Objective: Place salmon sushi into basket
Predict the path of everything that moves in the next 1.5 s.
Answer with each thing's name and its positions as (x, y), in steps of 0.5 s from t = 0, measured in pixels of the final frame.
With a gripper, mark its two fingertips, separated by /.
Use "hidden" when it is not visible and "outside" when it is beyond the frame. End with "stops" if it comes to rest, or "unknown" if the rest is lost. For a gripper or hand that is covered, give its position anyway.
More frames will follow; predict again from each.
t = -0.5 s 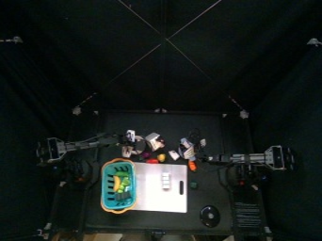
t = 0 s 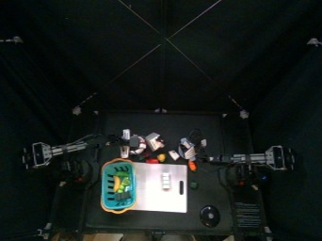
salmon sushi: (142, 146) (134, 159) (128, 169) (124, 176)
robot's left gripper: (141, 143)/(140, 151) (132, 154)/(131, 162) (127, 167)/(125, 175) (123, 172)/(120, 179)

